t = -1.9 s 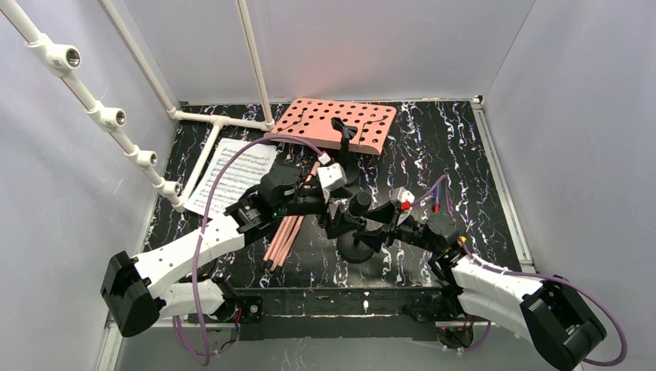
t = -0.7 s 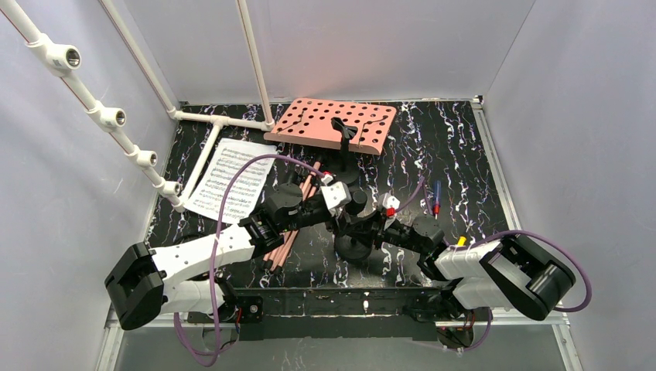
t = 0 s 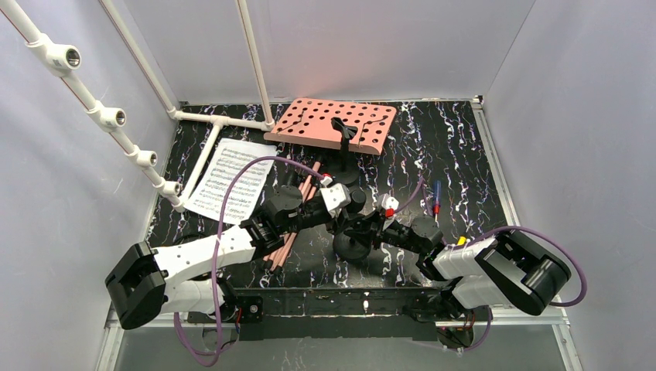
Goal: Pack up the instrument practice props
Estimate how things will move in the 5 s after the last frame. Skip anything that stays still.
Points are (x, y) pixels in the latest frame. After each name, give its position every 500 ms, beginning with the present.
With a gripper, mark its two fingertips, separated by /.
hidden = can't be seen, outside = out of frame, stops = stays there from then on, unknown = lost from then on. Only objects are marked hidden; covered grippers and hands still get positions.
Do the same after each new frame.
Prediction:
black handheld microphone: (353, 206) (352, 205) (351, 203) (350, 201) (350, 199) (348, 195) (345, 191) (343, 189) (343, 192) (343, 198) (336, 184)
black round-base microphone stand: (351, 237) (348, 237) (344, 236) (340, 235) (336, 233) (334, 230) (331, 226) (329, 223) (330, 225) stops
robot's left gripper: (359, 200)/(364, 213) (357, 201)/(362, 214) (357, 199)/(363, 212) (358, 196)/(364, 209) (358, 192)/(364, 205) (355, 189)/(362, 202) (352, 186)/(359, 200) (347, 182)/(354, 195) (339, 196)/(346, 210) (344, 196)/(351, 209) (361, 170)/(366, 187)
robot's right gripper: (343, 231)/(346, 223) (341, 232)/(343, 224) (336, 231)/(339, 224) (333, 228)/(336, 220) (331, 225)/(334, 218) (329, 222)/(332, 215) (326, 219)/(329, 212) (322, 216)/(325, 209) (326, 226)/(329, 219) stops

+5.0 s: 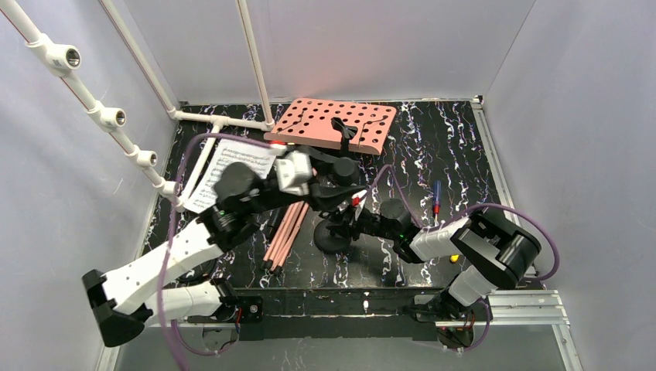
black handheld microphone: (335, 182) (320, 167) (284, 164) (266, 182) (264, 194) (269, 199) stops
robot's left gripper: (360, 166)/(365, 184) (333, 143)/(342, 161) (286, 147)/(299, 155) (269, 167)/(282, 170) (270, 181)/(282, 183) (276, 186)/(287, 187) (275, 190)/(286, 190) (276, 193)/(291, 193) (269, 193)/(290, 193) (263, 186)/(288, 186) (248, 163)/(276, 166)
robot's right gripper: (327, 226)/(330, 220) (334, 233)/(336, 229) (342, 240)/(348, 229) (346, 249)/(358, 227) (344, 247)/(356, 222) (345, 248)/(356, 224) (345, 249)/(356, 225) (345, 249)/(356, 225) (345, 249)/(357, 225) (344, 247)/(356, 223) (330, 230)/(340, 208)

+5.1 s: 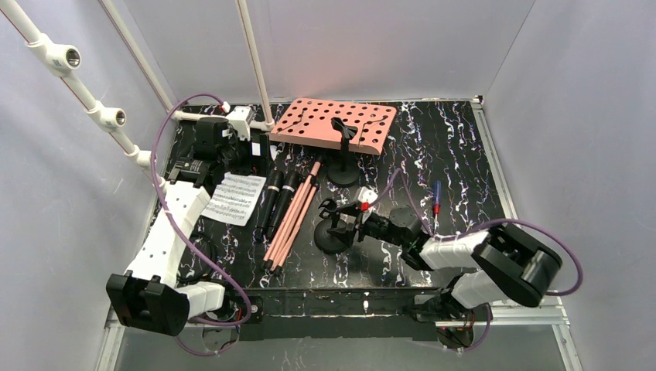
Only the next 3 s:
black round-base microphone stand: (332, 229) (327, 220) (329, 198) (328, 192) stops
robot's left gripper: (246, 161)/(274, 164) (241, 160)/(270, 164) (233, 157)/(264, 161) (233, 157)/(263, 160) (228, 158)/(260, 162) (202, 173)/(240, 180) (168, 200)/(208, 195)
robot's right gripper: (326, 229)/(336, 209) (322, 217)/(324, 212) (323, 189)/(326, 186) (322, 182)/(325, 178) (333, 178)/(354, 160) (400, 163)/(435, 151) (454, 179)/(494, 179)

